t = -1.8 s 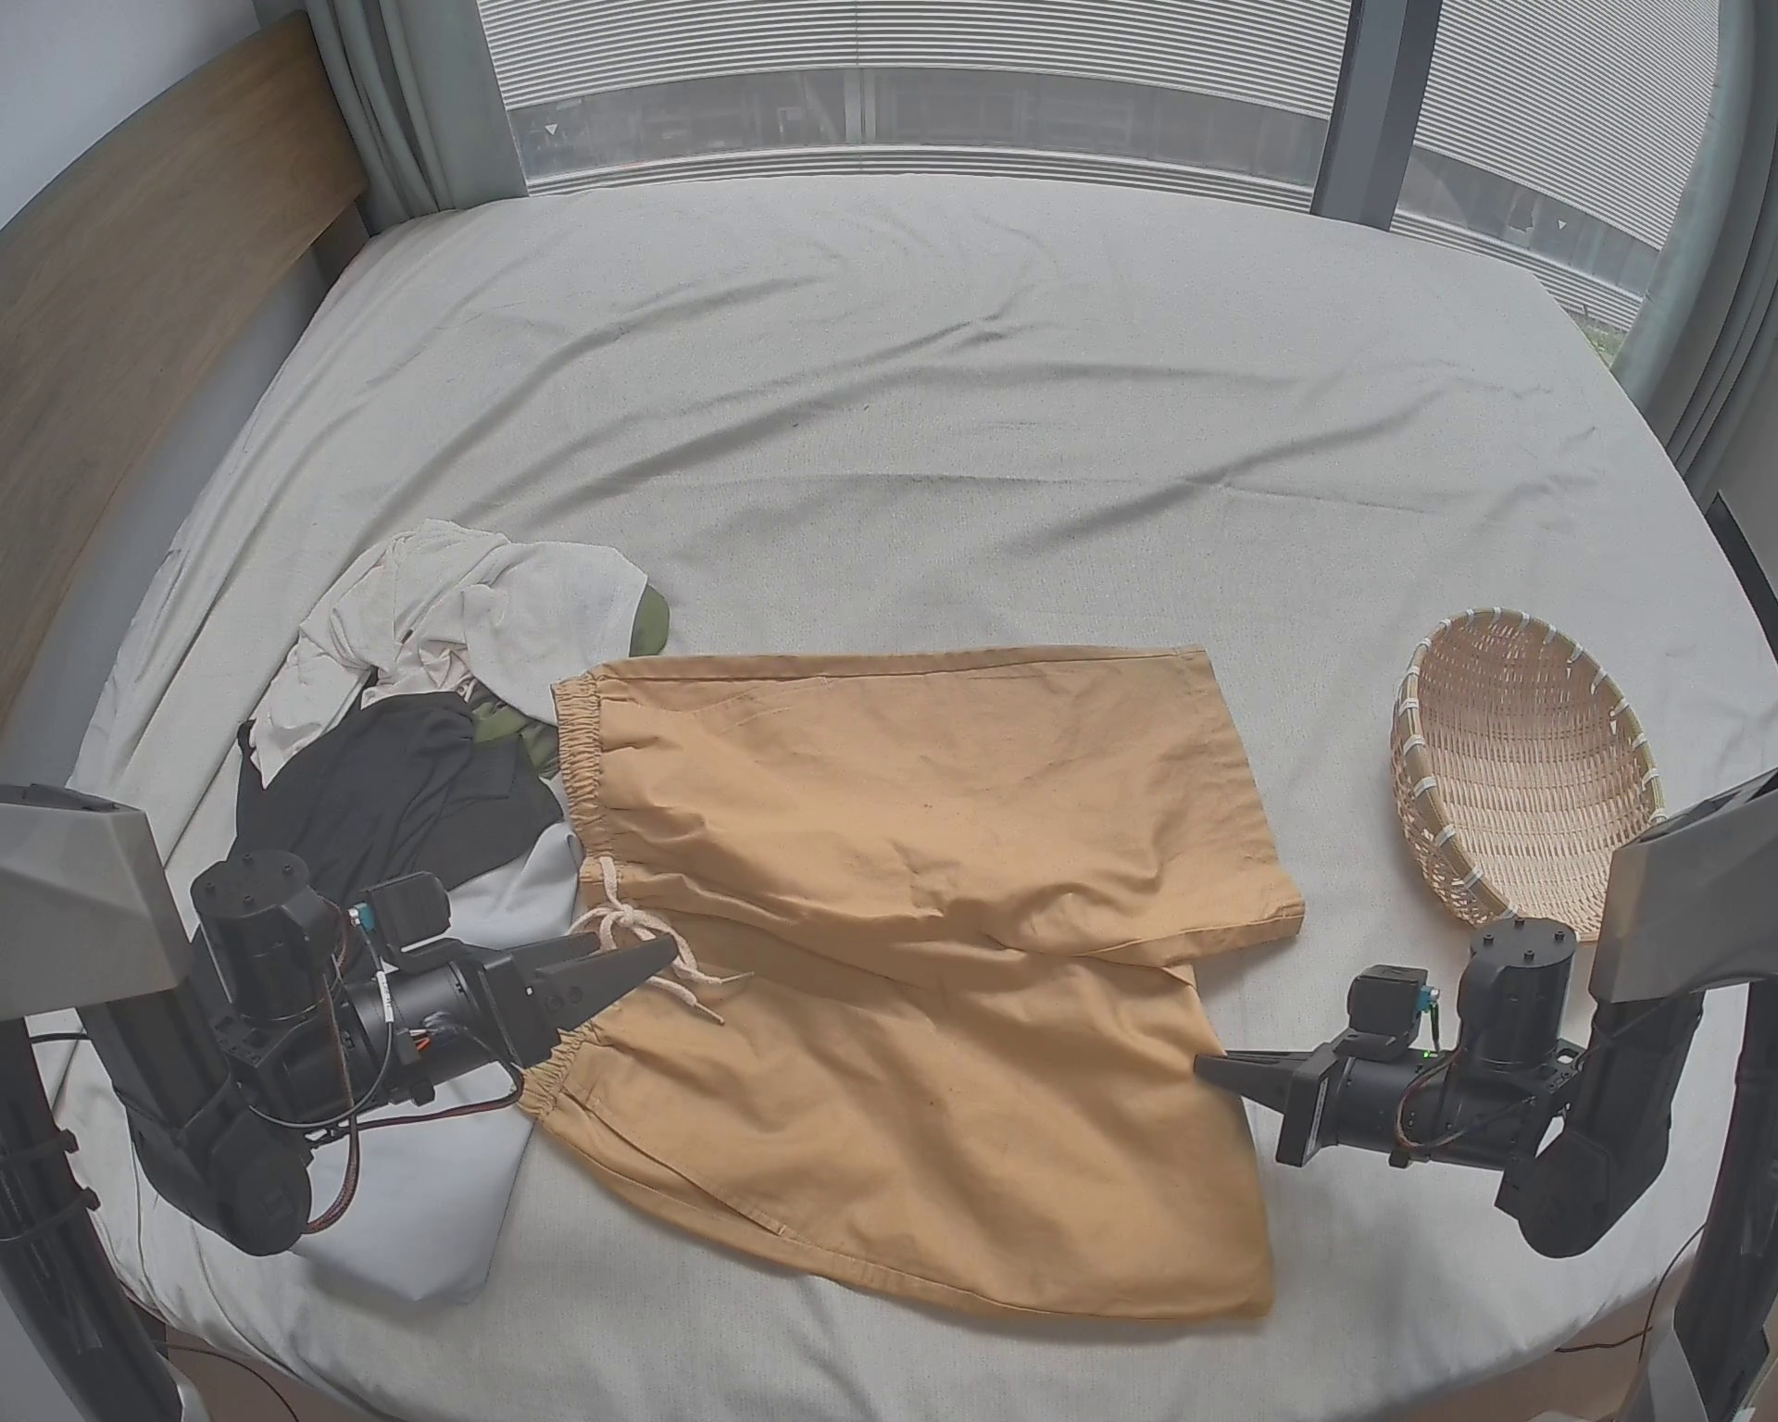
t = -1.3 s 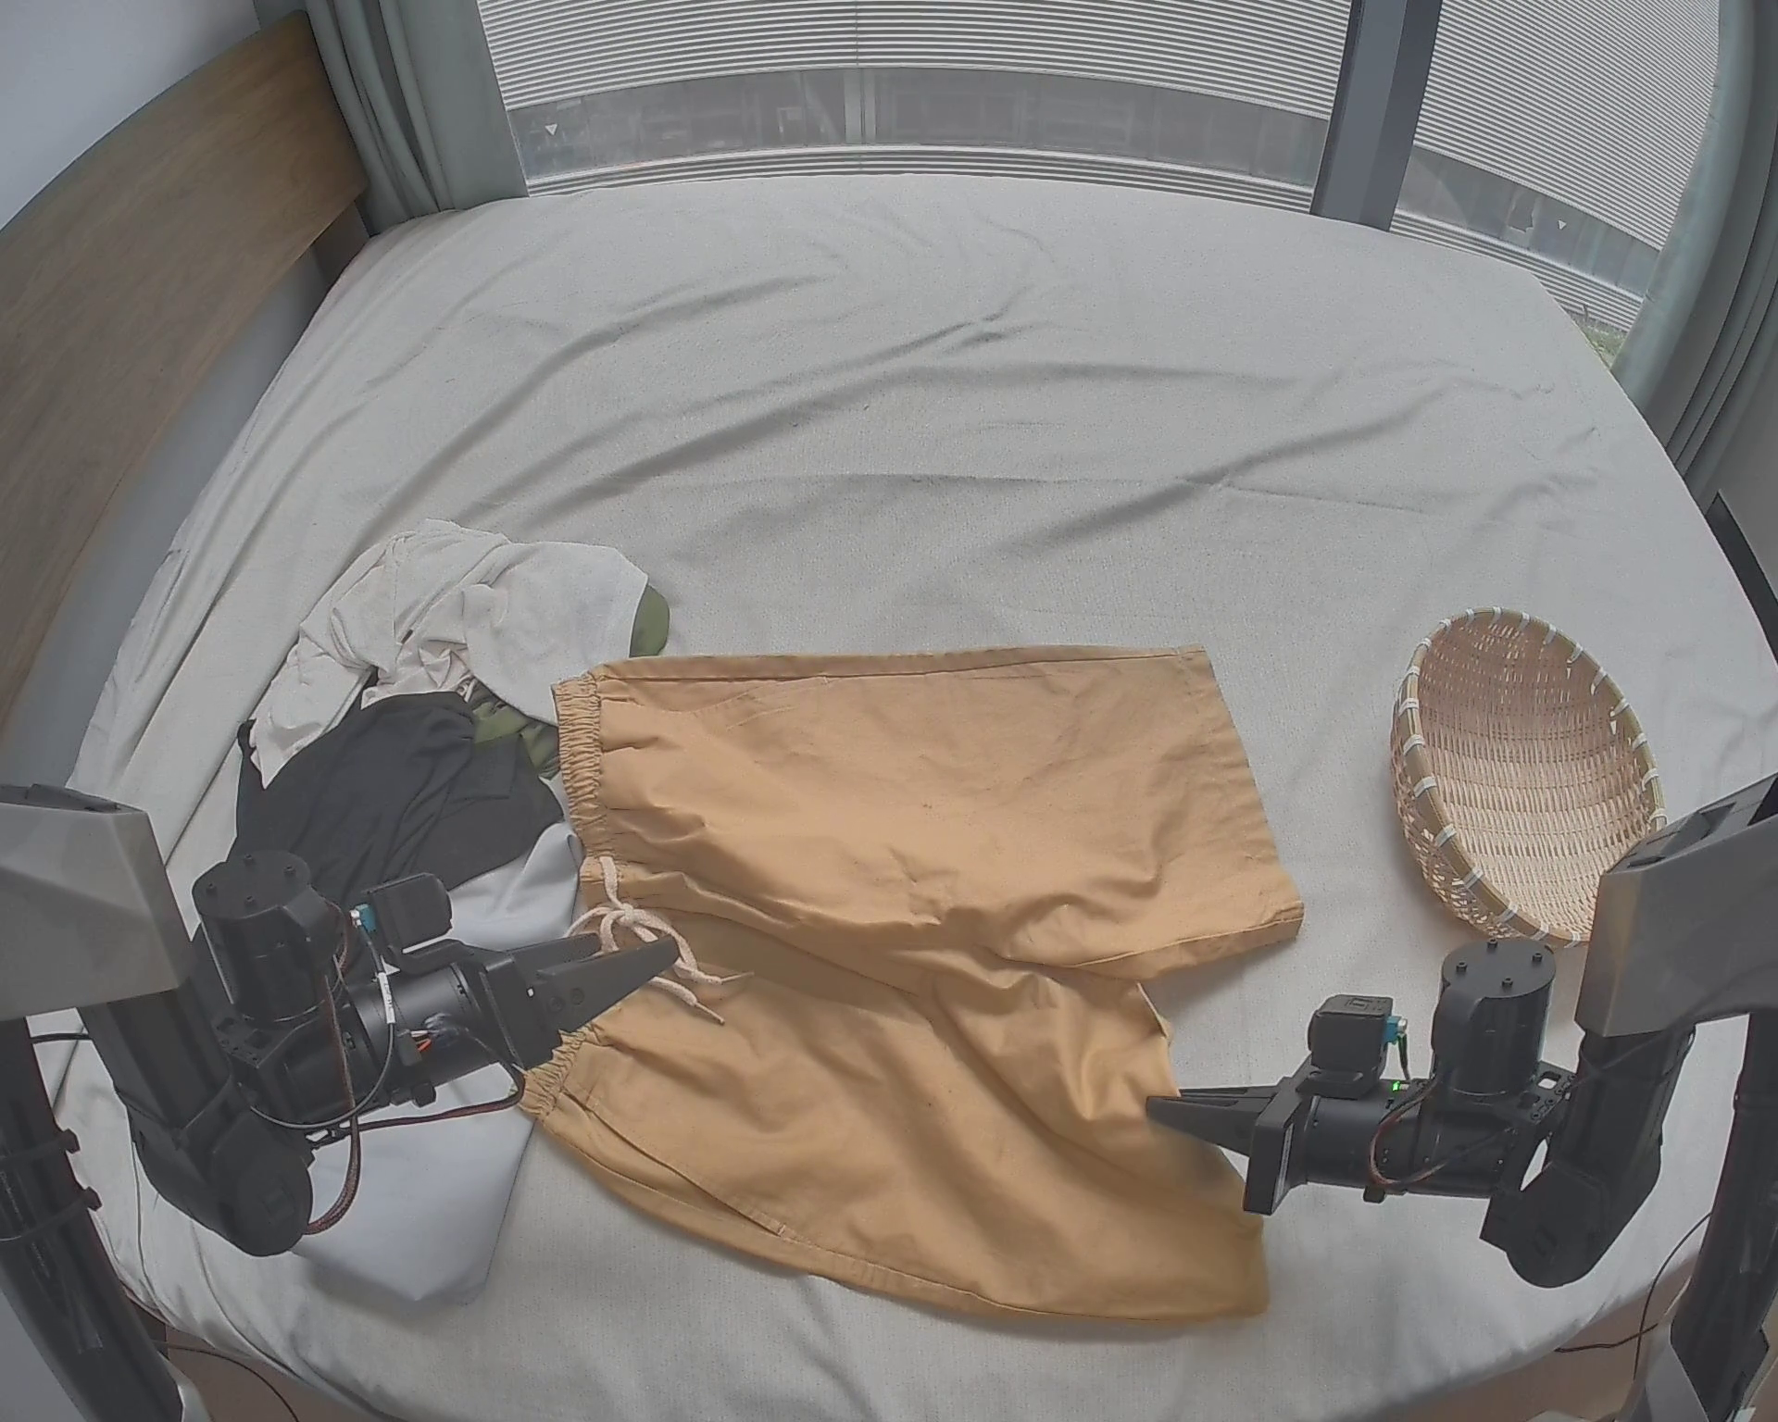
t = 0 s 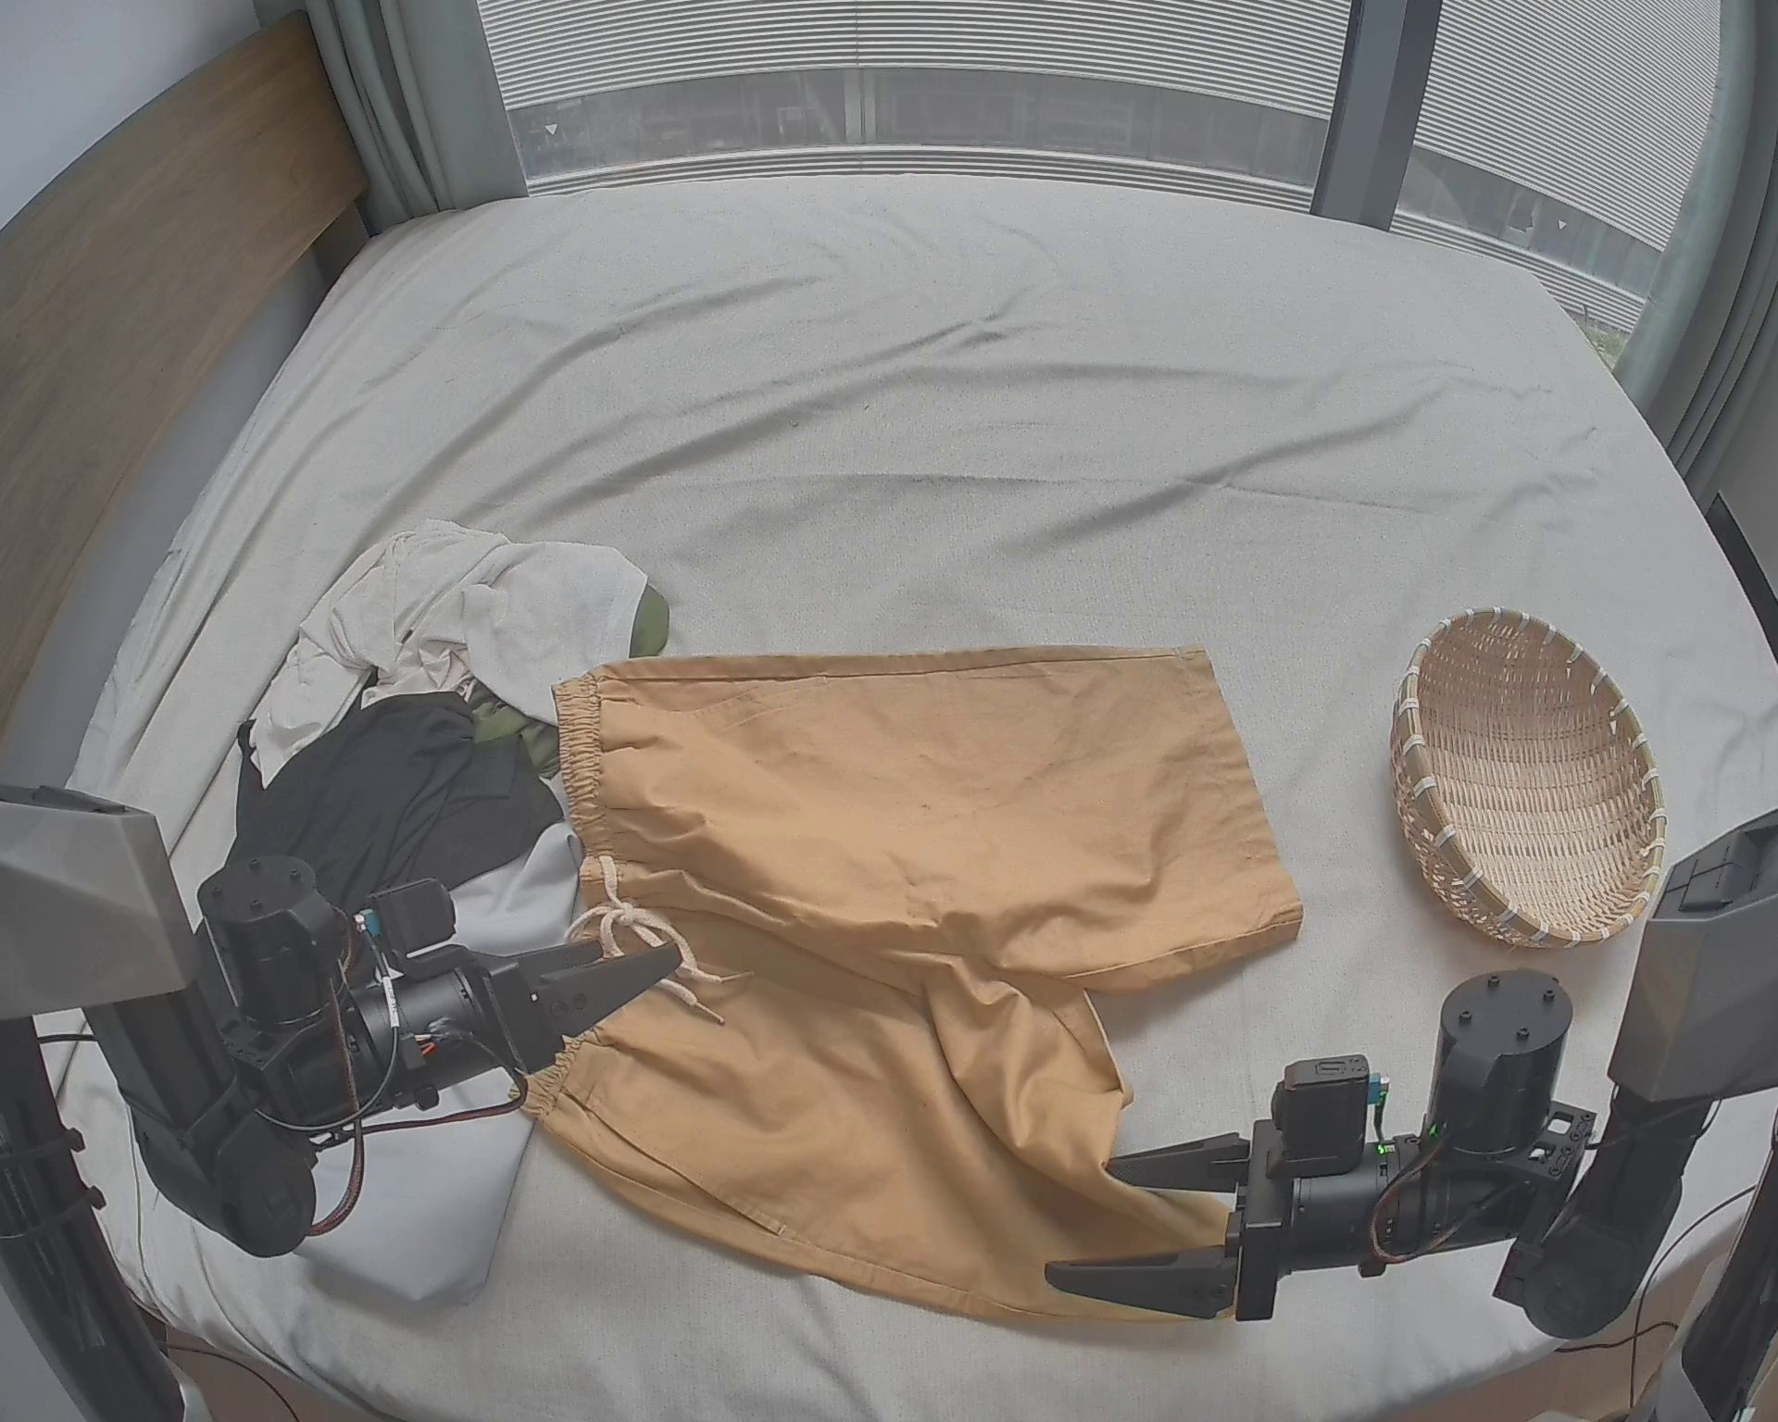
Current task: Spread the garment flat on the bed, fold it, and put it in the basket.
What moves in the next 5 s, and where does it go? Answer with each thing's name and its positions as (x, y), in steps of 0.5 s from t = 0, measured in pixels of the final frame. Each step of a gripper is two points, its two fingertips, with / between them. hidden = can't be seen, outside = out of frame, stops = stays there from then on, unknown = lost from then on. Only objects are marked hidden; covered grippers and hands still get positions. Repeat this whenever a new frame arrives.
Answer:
tan drawstring shorts: (903, 961) (896, 958) (895, 957) (903, 960) (906, 961) (906, 961) (911, 959) (924, 958) (941, 956) (959, 955) (959, 955)
robot's left gripper: (598, 944)/(672, 952) (593, 937)/(667, 945) (594, 942)/(669, 950) (598, 943)/(672, 952) (601, 948)/(675, 956) (605, 950)/(679, 959) (606, 950)/(681, 959) (609, 952)/(684, 962) (616, 958)/(691, 969) (617, 977)/(694, 987) (588, 1021)/(671, 1019)
robot's right gripper: (1045, 1267)/(1094, 1167) (994, 1336)/(1040, 1239) (1008, 1295)/(1068, 1210) (1062, 1125)/(1133, 1062) (1069, 1104)/(1150, 1059) (1052, 1068)/(1130, 1047) (1094, 1038)/(1098, 1037) (1218, 968)/(1222, 967) (1230, 955)/(1234, 954) (1226, 943)/(1311, 934) (1246, 918)/(1330, 908)

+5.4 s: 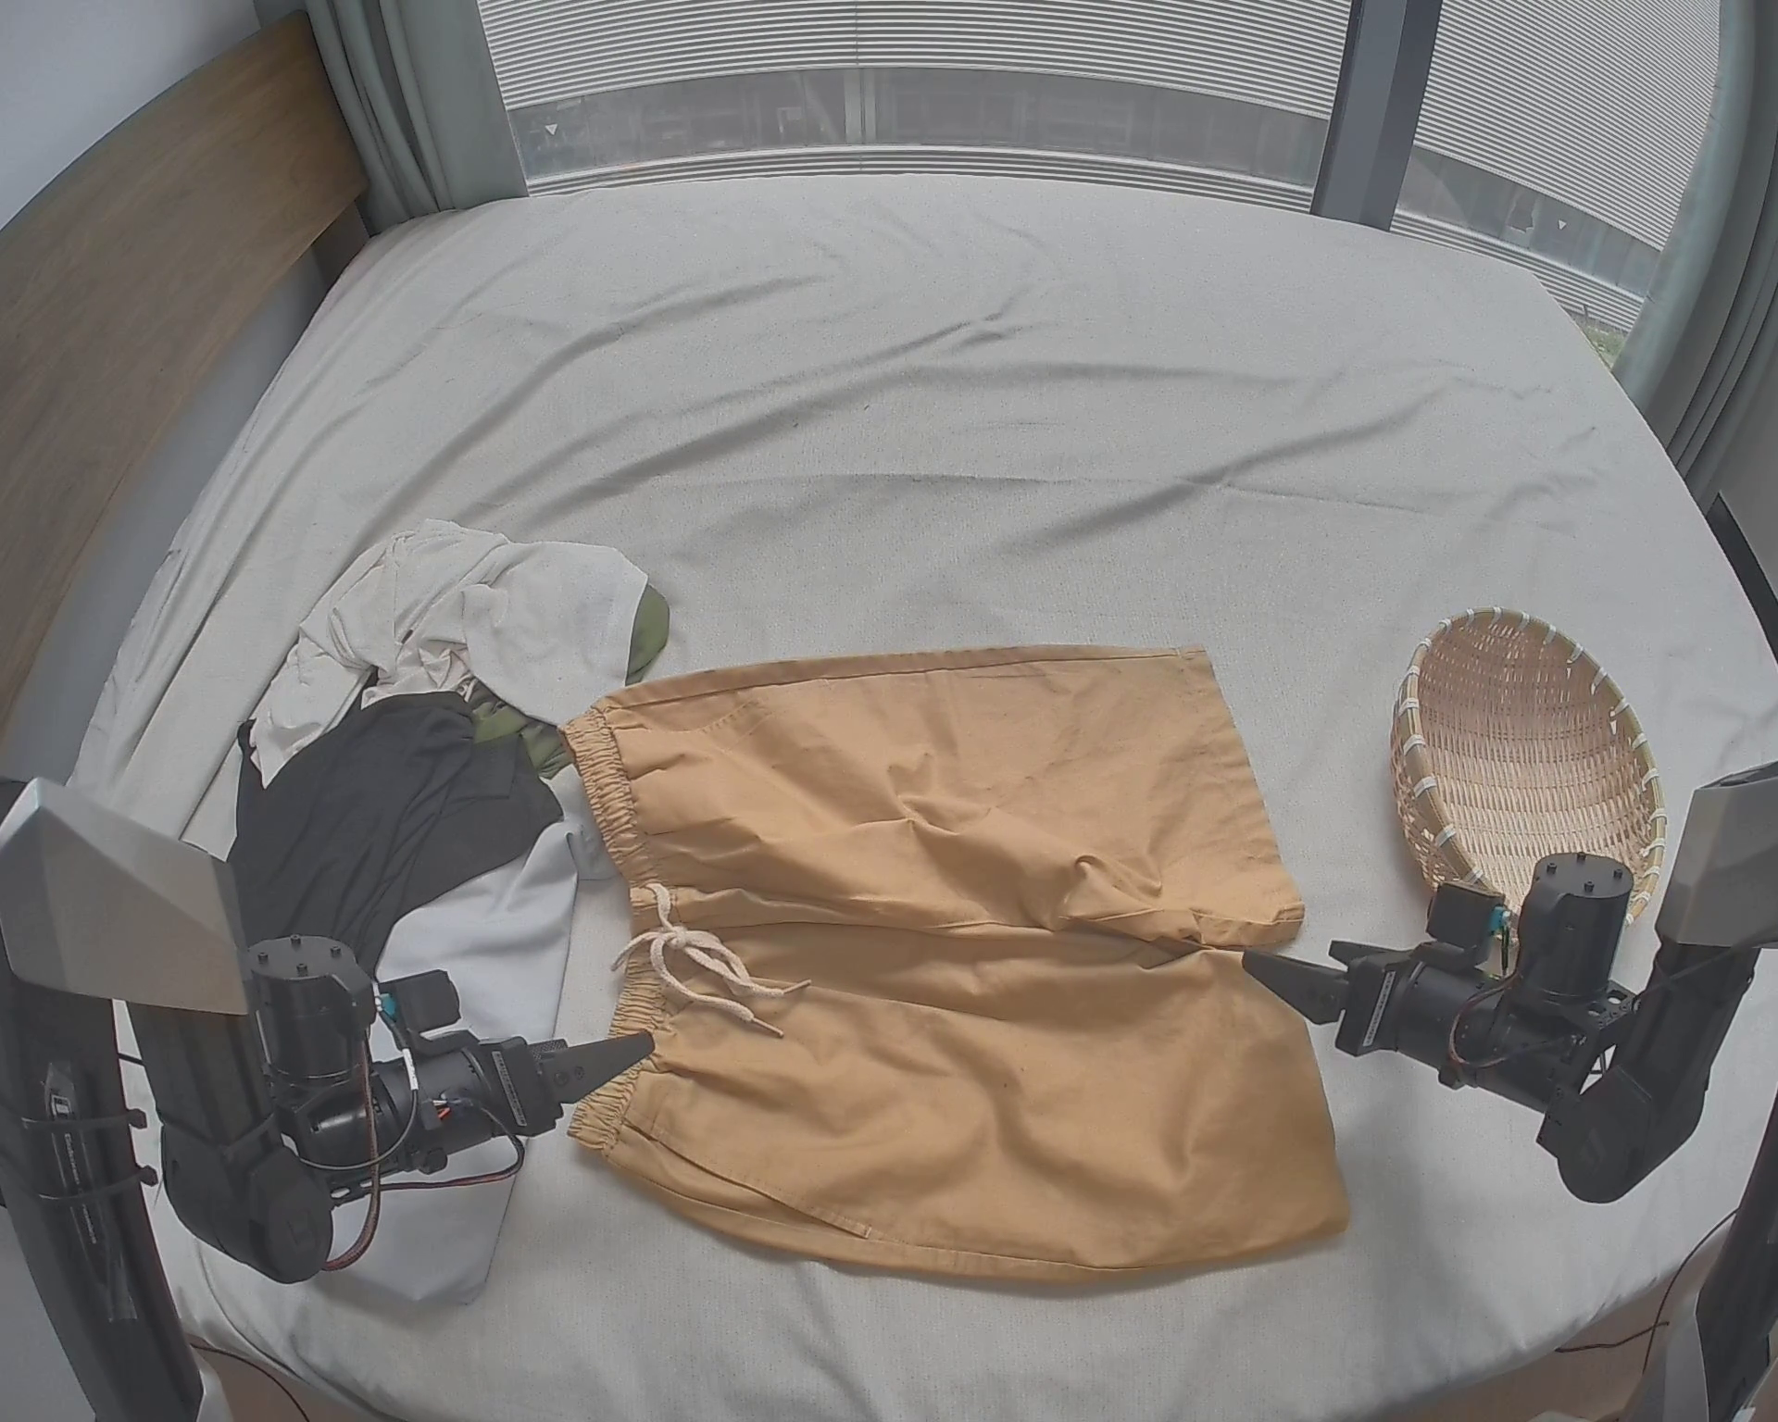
robot's left gripper: (565, 1047)/(646, 1042) (572, 1052)/(655, 1050) (587, 1042)/(671, 1045) (589, 1040)/(673, 1044) (591, 1044)/(675, 1048) (592, 1044)/(676, 1048) (594, 1047)/(678, 1051) stops
robot's right gripper: (1252, 960)/(1337, 952) (1271, 1048)/(1358, 1027) (1289, 1075)/(1294, 1074) (1222, 1101)/(1227, 1098) (1136, 1168)/(1141, 1164) (1087, 1282)/(1142, 1235) (1111, 1183)/(1195, 1114) (1173, 1072)/(1257, 1029) (1217, 1040)/(1299, 1015) (1258, 985)/(1341, 971) (1262, 1013)/(1349, 994)

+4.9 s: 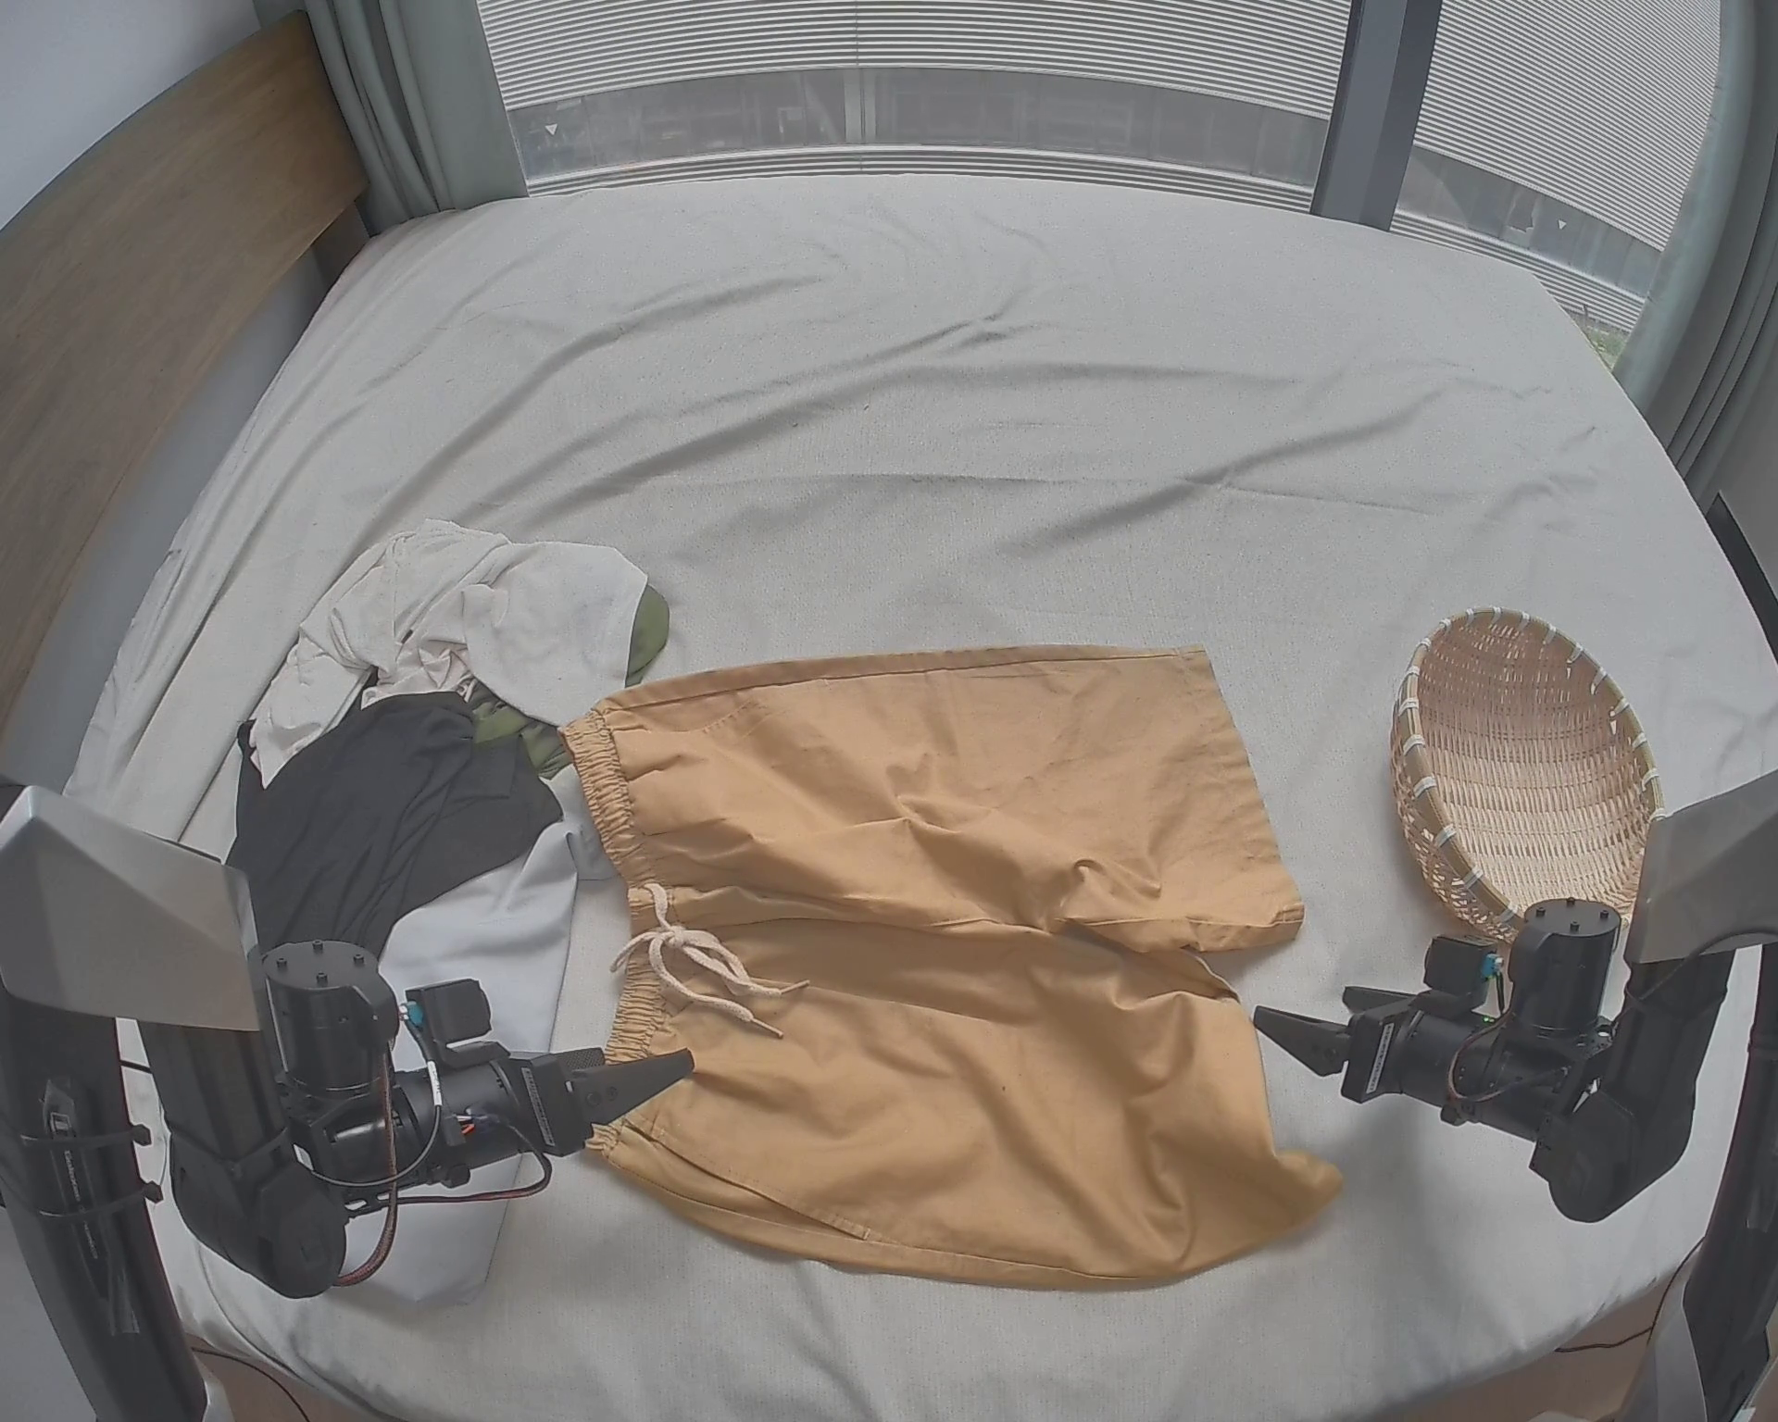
robot's right gripper: (1262, 1011)/(1349, 992) (1230, 1052)/(1320, 1023) (1130, 1095)/(1229, 1036) (1084, 1132)/(1184, 1061) (1078, 1077)/(1177, 1022) (1143, 1008)/(1160, 1003) (1183, 972)/(1187, 971) (1150, 1010)/(1254, 984) (1103, 1061)/(1208, 1031) (1146, 1030)/(1153, 1028) (1205, 949)/(1213, 947)

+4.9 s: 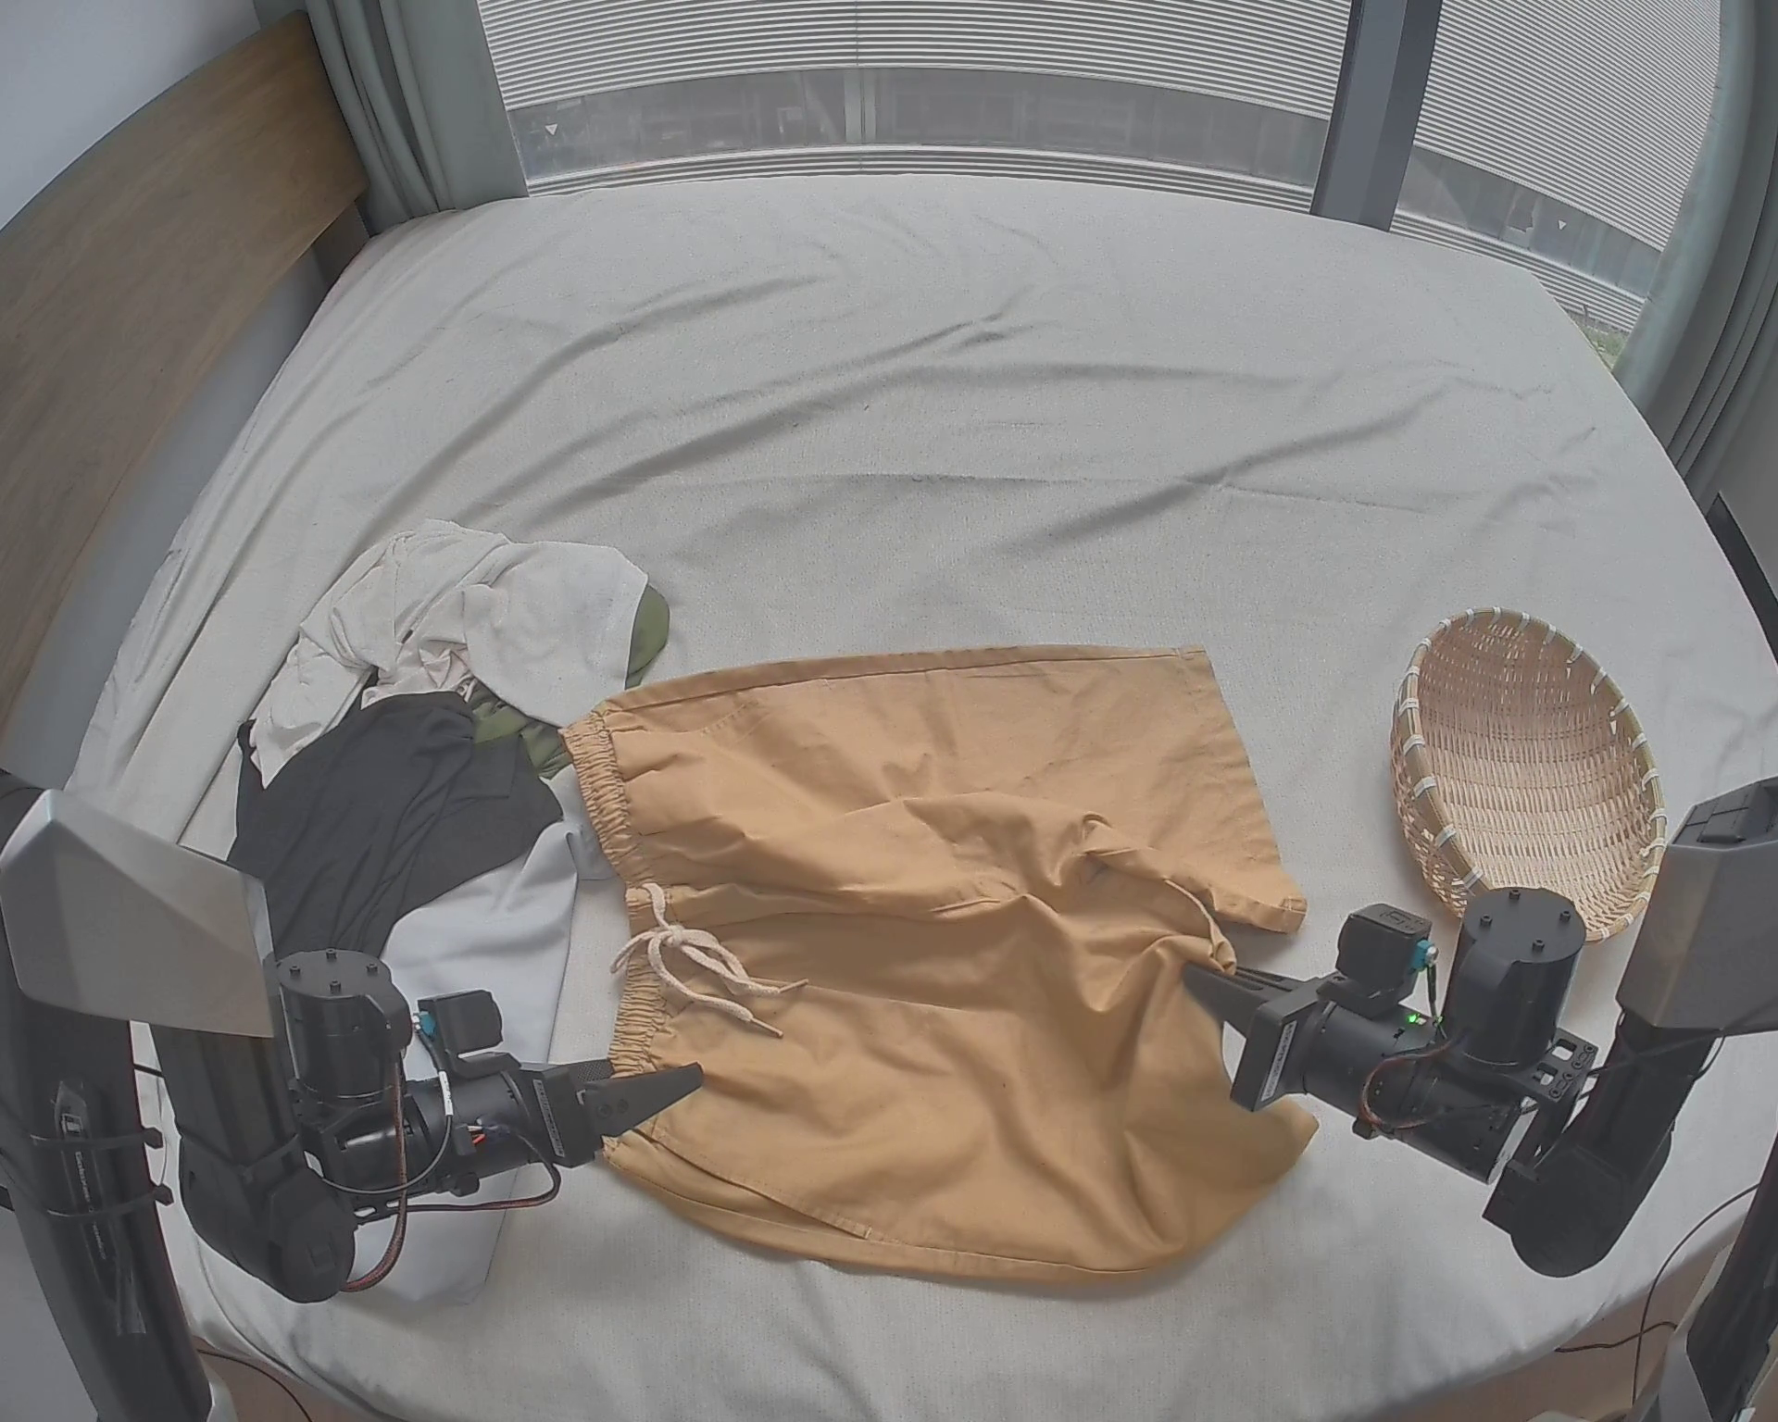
robot's left gripper: (612, 1069)/(697, 1076) (612, 1070)/(697, 1076) (620, 1084)/(706, 1091) (621, 1094)/(707, 1102) (645, 1101)/(666, 1103) (573, 1058)/(578, 1058) (556, 1068)/(590, 1073) (560, 1026)/(636, 1032) (582, 1045)/(660, 1055) (588, 1053)/(666, 1064) (598, 1074)/(679, 1091)
robot's right gripper: (1200, 955)/(1208, 952) (1229, 945)/(1236, 942) (1272, 922)/(1280, 921) (1232, 905)/(1339, 893) (1242, 892)/(1348, 881) (1250, 892)/(1356, 882) (1243, 912)/(1349, 900) (1206, 996)/(1311, 973) (1205, 1117)/(1311, 1069) (1247, 1106)/(1251, 1103) (1131, 1136)/(1136, 1133)

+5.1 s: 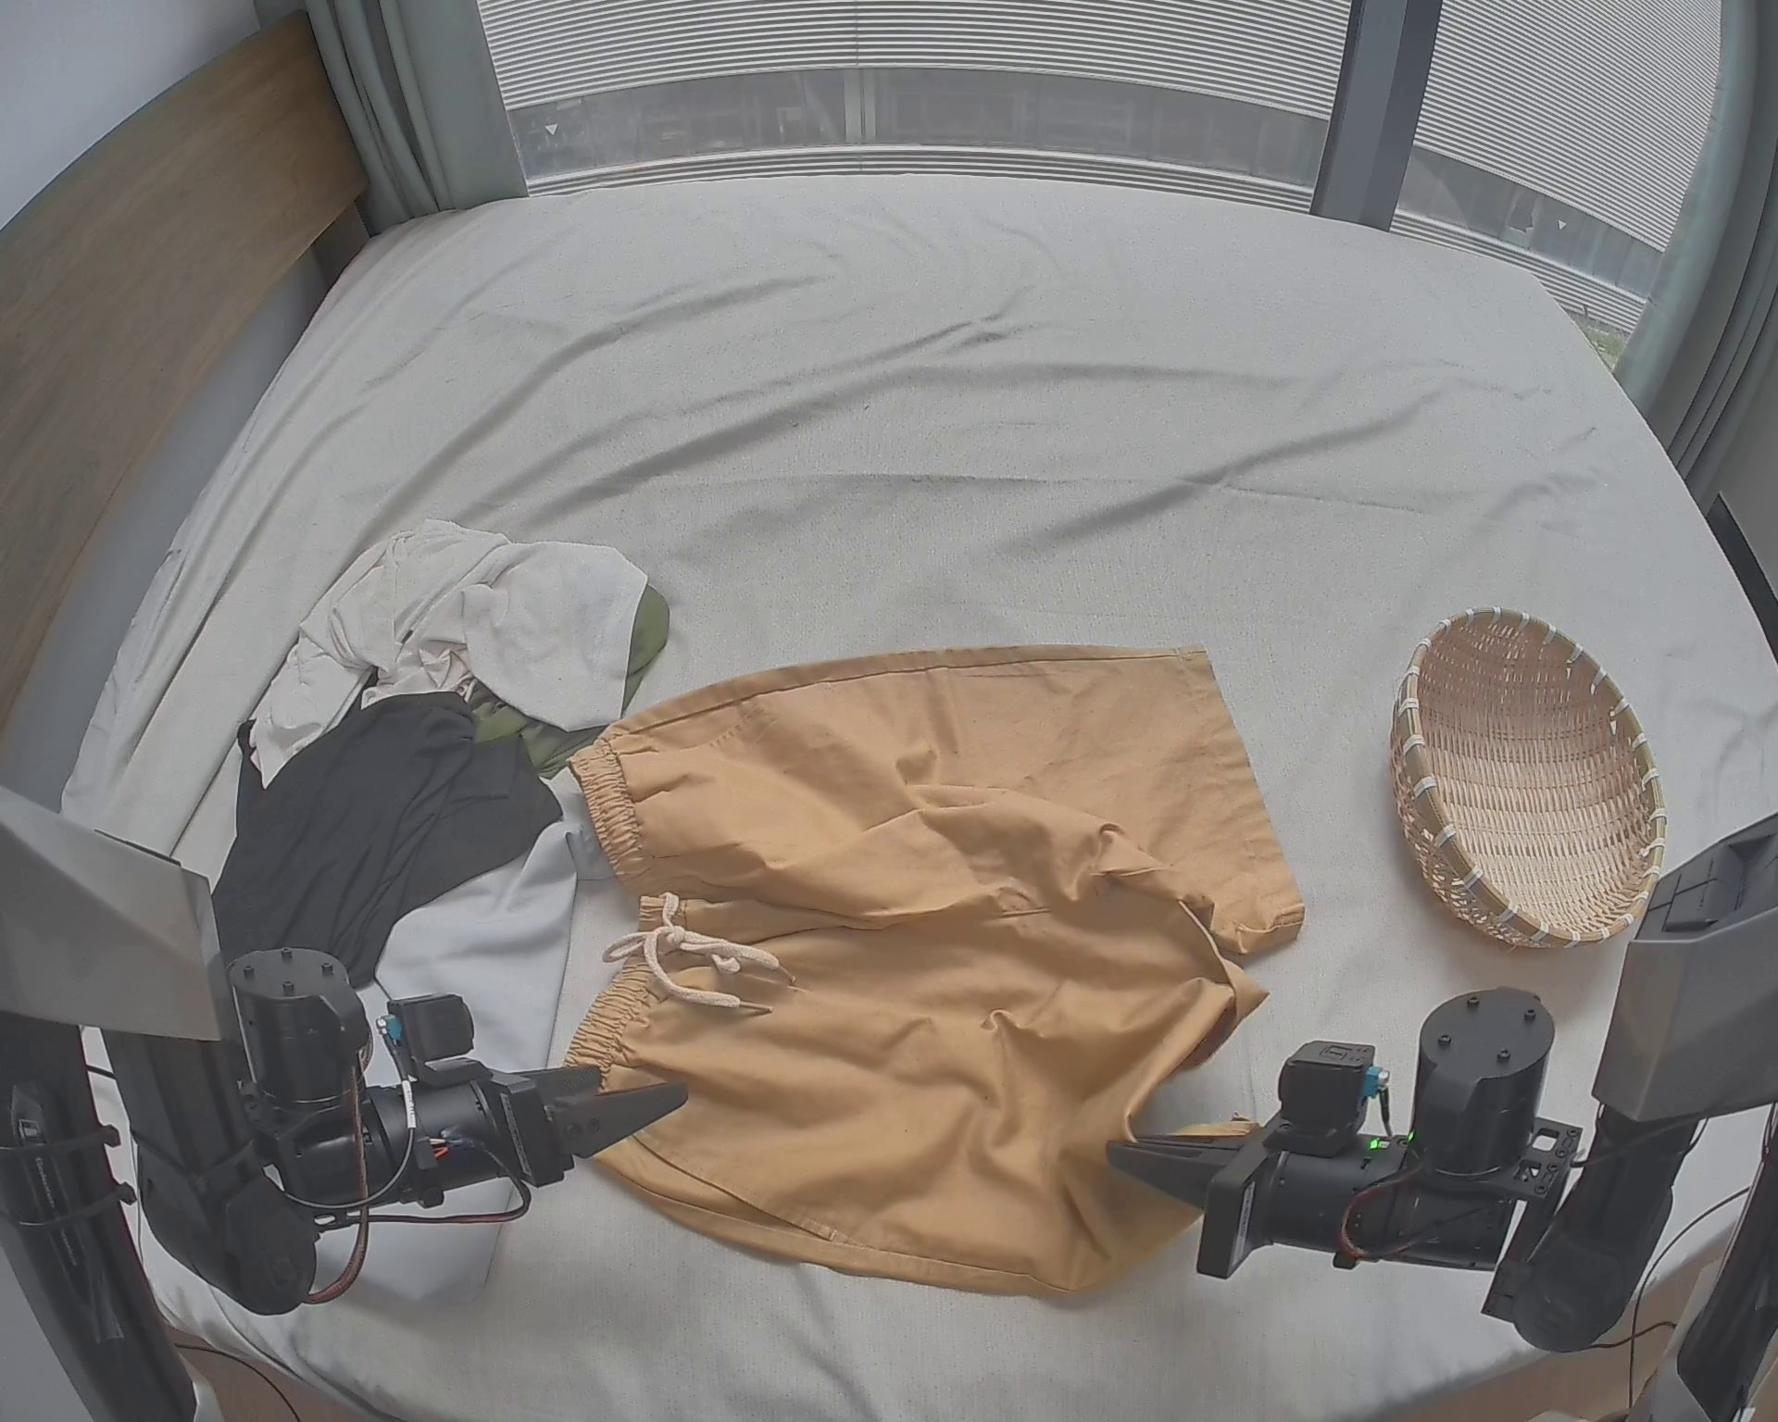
robot's left gripper: (599, 1076)/(680, 1093) (615, 1099)/(698, 1119) (620, 1107)/(703, 1129) (623, 1112)/(706, 1134) (625, 1114)/(709, 1137) (627, 1127)/(711, 1152) stops
robot's right gripper: (1100, 1144)/(1104, 1141) (964, 1133)/(968, 1129) (867, 1162)/(895, 1136) (772, 1216)/(852, 1150) (868, 1102)/(944, 1056) (990, 1024)/(1082, 989) (1051, 1002)/(1143, 975) (1024, 1047)/(1117, 1013) (951, 1130)/(1043, 1093) (922, 1252)/(974, 1209) (1032, 1069)/(1077, 1055)

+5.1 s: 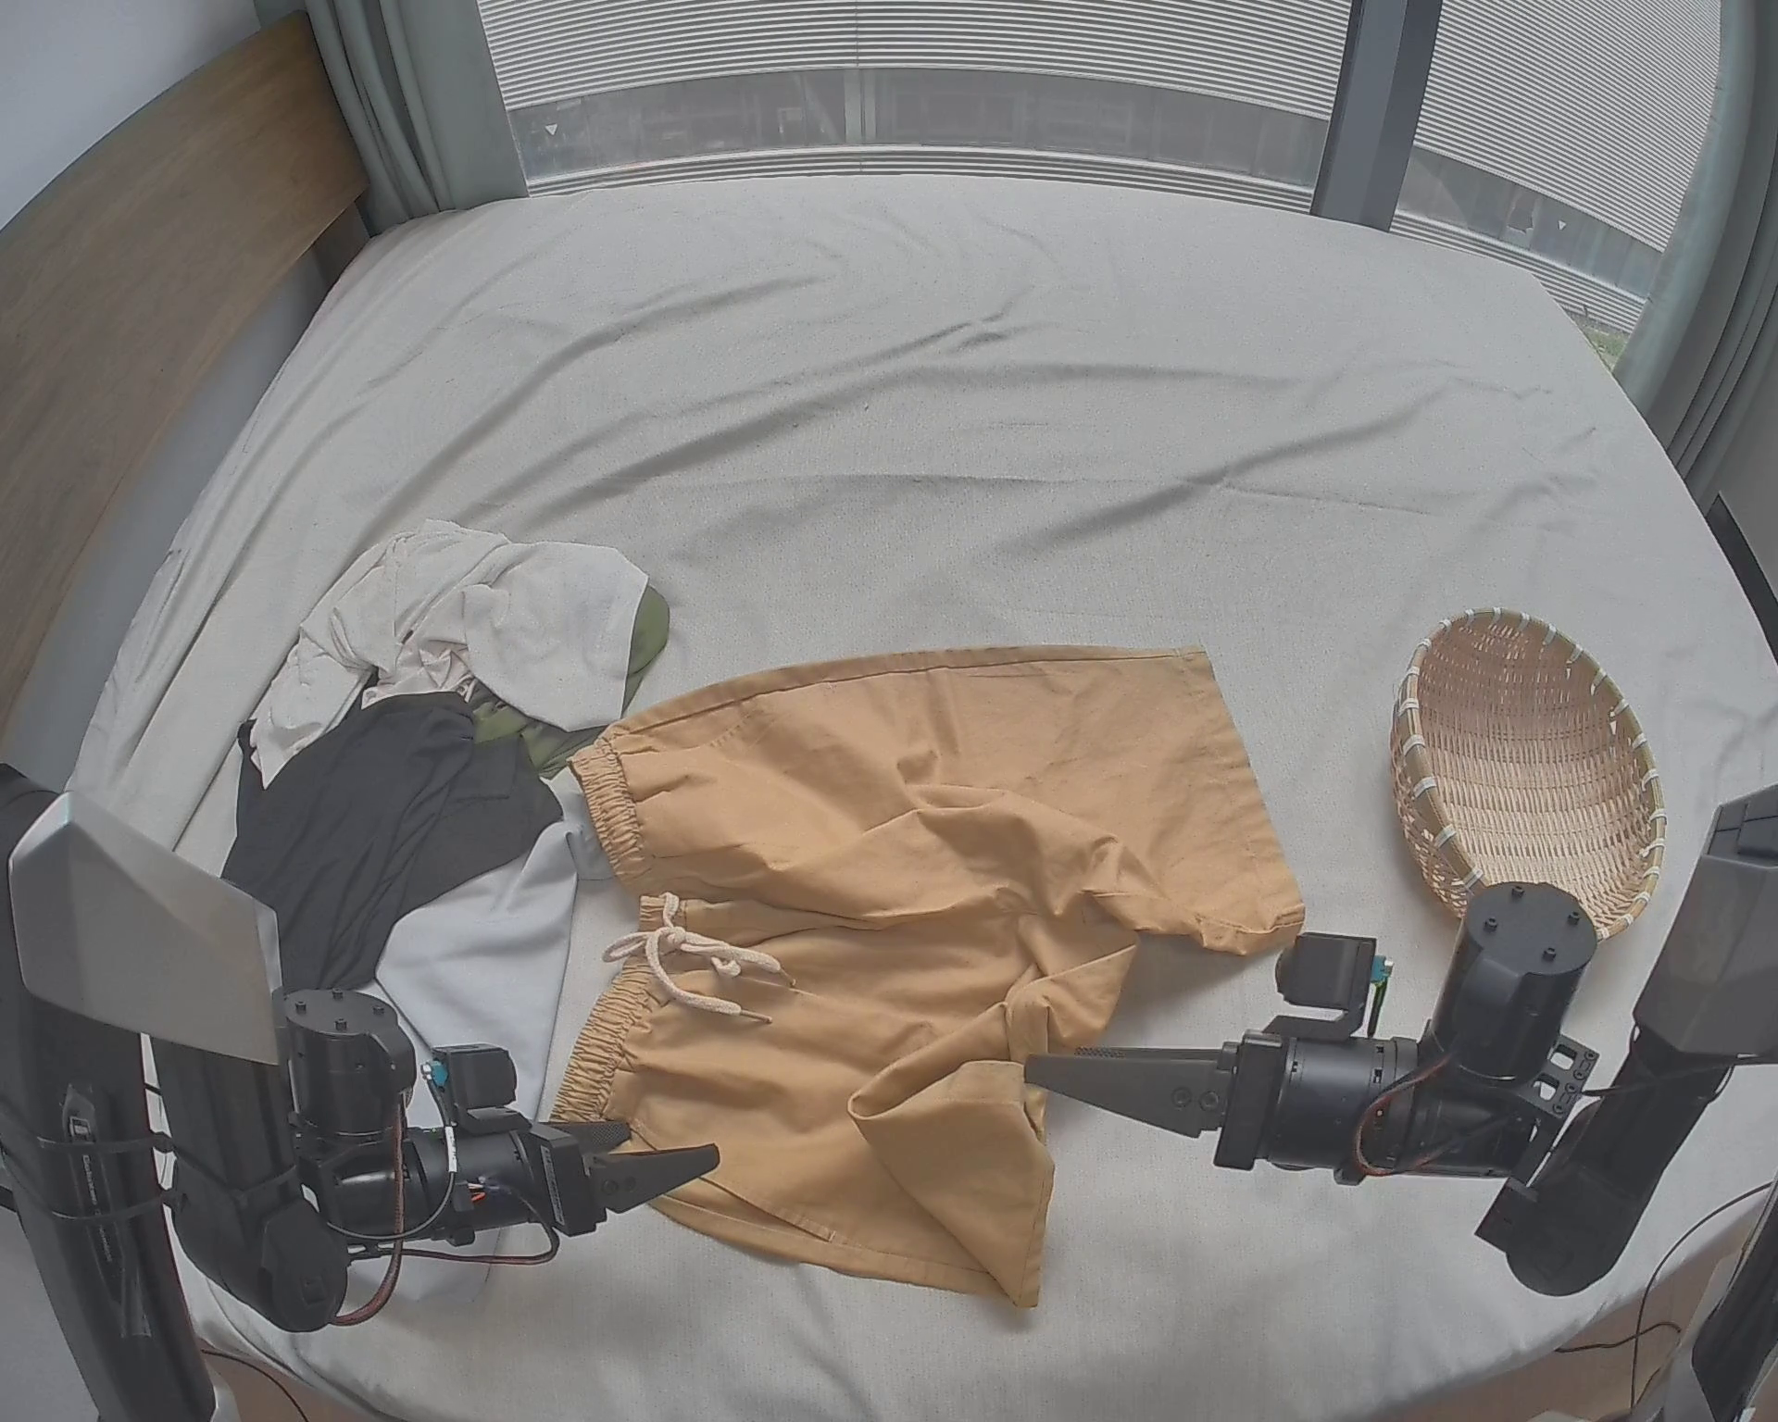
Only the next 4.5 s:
robot's right gripper: (1031, 1058)/(1081, 1046) (993, 1084)/(1067, 1069) (1002, 1074)/(1020, 1073) (1012, 1020)/(1015, 1020) (985, 1085)/(989, 1084) (926, 1208)/(930, 1205) (910, 1168)/(983, 1122) (983, 1100)/(1072, 1063) (969, 1125)/(1056, 1091) (1026, 1097)/(1031, 1095)

